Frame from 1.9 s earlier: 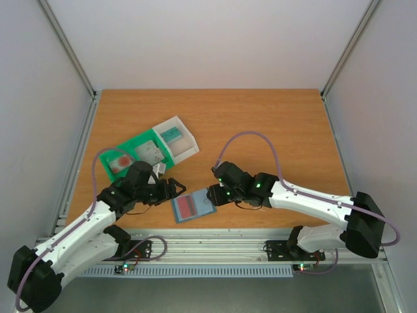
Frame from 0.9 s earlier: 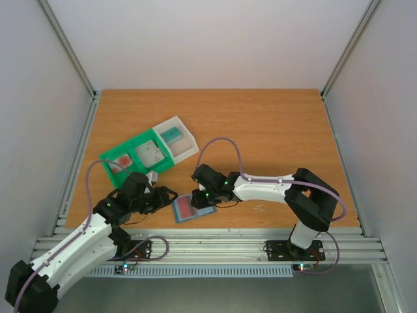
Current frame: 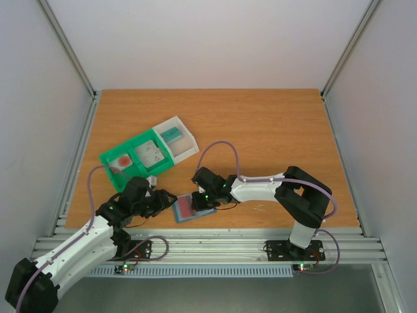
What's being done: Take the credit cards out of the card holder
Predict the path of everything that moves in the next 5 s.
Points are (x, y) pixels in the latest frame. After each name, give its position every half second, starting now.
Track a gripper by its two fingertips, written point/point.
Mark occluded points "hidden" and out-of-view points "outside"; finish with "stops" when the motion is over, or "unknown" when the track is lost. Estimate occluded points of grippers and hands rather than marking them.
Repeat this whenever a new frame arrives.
red and white credit card: (186, 207) (187, 207) (188, 209) (187, 209) (187, 209) (187, 209) (187, 209) (187, 209) (187, 209) (190, 209) (194, 209)
robot's left gripper: (170, 204)/(178, 199) (171, 203)/(178, 198) (174, 202)/(180, 198) (176, 203)/(182, 199) (178, 202)/(183, 198) (179, 202)/(184, 197) (178, 203)/(183, 198) (179, 202)/(183, 199) (183, 200)/(185, 198) (186, 202)/(189, 199) (191, 201)/(195, 198)
robot's right gripper: (193, 208)/(194, 207) (194, 208)/(195, 208) (195, 209)/(196, 209) (195, 209)/(196, 209) (194, 209)/(195, 209) (194, 209)/(195, 209) (194, 209)/(195, 209) (194, 209)/(195, 209) (193, 211)/(194, 210) (195, 211)/(199, 209) (203, 208)/(207, 206)

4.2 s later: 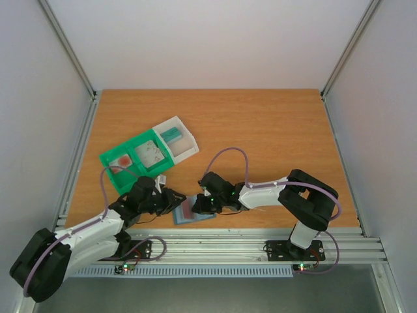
red and white credit card: (188, 209) (192, 209) (196, 209) (198, 209) (200, 208) (205, 206) (204, 206) (204, 206) (204, 206) (203, 205) (199, 206)
robot's left gripper: (184, 201)/(187, 198) (187, 202)/(190, 199) (195, 201)/(198, 198) (199, 200)/(203, 197) (200, 199)/(204, 196) (201, 198)/(205, 194) (194, 199)/(199, 197) (195, 202)/(199, 200) (200, 200)/(200, 200) (199, 199)/(199, 199) (195, 199)/(195, 199)
robot's right gripper: (193, 211)/(194, 211) (199, 210)/(204, 207) (205, 206)/(209, 203) (210, 204)/(214, 200) (210, 203)/(215, 200) (210, 204)/(214, 201) (206, 205)/(209, 202) stops

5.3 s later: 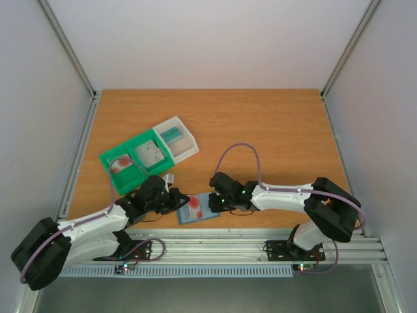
red and white credit card: (195, 207) (196, 209) (198, 217) (200, 220) (198, 220) (191, 210) (184, 189) (180, 176) (179, 170) (180, 168) (182, 166)
robot's left gripper: (191, 200)/(191, 200) (193, 202)/(193, 202) (196, 210)/(196, 210) (198, 210)/(198, 210) (197, 211)/(198, 211) (177, 193)/(184, 193) (169, 193)/(176, 190) (173, 191)/(177, 187) (176, 187)/(177, 184) (176, 182)/(176, 180) (179, 180)/(179, 176)
robot's right gripper: (210, 206)/(211, 205) (212, 207)/(215, 202) (209, 214)/(212, 202) (206, 215)/(207, 206) (205, 212)/(205, 212) (198, 202)/(198, 202) (192, 183)/(192, 183) (189, 171)/(189, 171) (190, 168)/(190, 168) (191, 166)/(191, 166) (194, 167)/(194, 167)

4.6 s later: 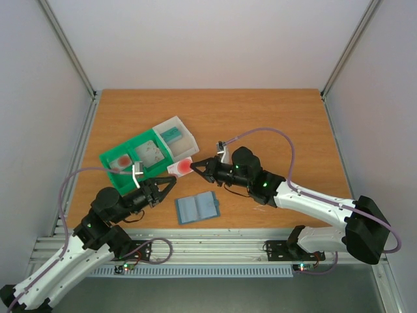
red and white credit card: (180, 168) (183, 166) (185, 164) (186, 164) (186, 166) (187, 167) (187, 167) (181, 165) (162, 162) (144, 159) (125, 159)
robot's left gripper: (176, 181)/(176, 180) (180, 180)/(180, 176) (177, 179)/(178, 175) (176, 178)/(177, 174) (177, 175)/(177, 174) (176, 179)/(177, 175) (177, 176)/(178, 175) (175, 176)/(175, 176) (154, 174)/(154, 174) (139, 166)/(139, 166) (123, 159)/(123, 159)
robot's right gripper: (191, 166)/(191, 166) (194, 166)/(194, 166) (197, 163)/(197, 163) (198, 163)/(198, 163) (198, 167)/(198, 167) (198, 166)/(198, 166) (197, 167)/(197, 167) (197, 169)/(199, 170) (199, 175)/(209, 175) (205, 181)/(218, 178) (210, 184)/(223, 180)

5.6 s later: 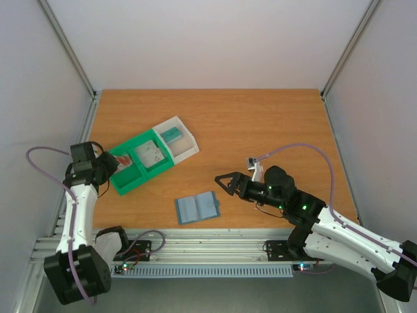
robot's left gripper: (115, 162)/(115, 162) (116, 158)/(116, 158) (118, 160)/(119, 159) (113, 160)/(119, 154) (113, 158)/(124, 147) (130, 166)/(144, 153) (153, 182)/(166, 173) (171, 197)/(183, 192) (174, 198)/(183, 193) (178, 205)/(185, 201) (185, 202)/(190, 198)
robot's right gripper: (215, 185)/(229, 180) (215, 184)/(230, 178) (215, 184)/(230, 178) (214, 184)/(230, 179) (220, 181)/(239, 175) (220, 189)/(238, 180) (219, 196)/(232, 188) (217, 198)/(226, 192) (208, 197)/(213, 193) (210, 203)/(213, 200) (214, 206)/(217, 204)

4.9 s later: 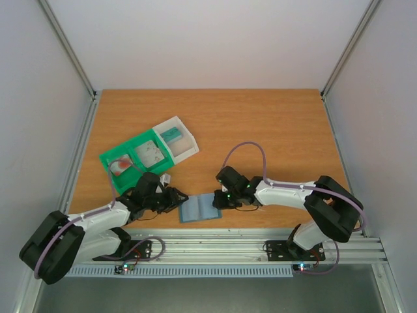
robot's left gripper: (185, 202)/(190, 199) (185, 200)/(191, 196) (183, 201)/(188, 196) (185, 203)/(191, 199) (194, 199)/(194, 199) (198, 199)/(199, 199) (197, 197)/(199, 195) (190, 202)/(197, 199) (187, 206)/(195, 202) (191, 203)/(194, 201) (193, 202)/(197, 200)
robot's right gripper: (214, 205)/(216, 204) (207, 205)/(211, 202) (198, 209)/(201, 207) (199, 208)/(199, 208) (198, 208)/(199, 208) (201, 208)/(202, 207) stops

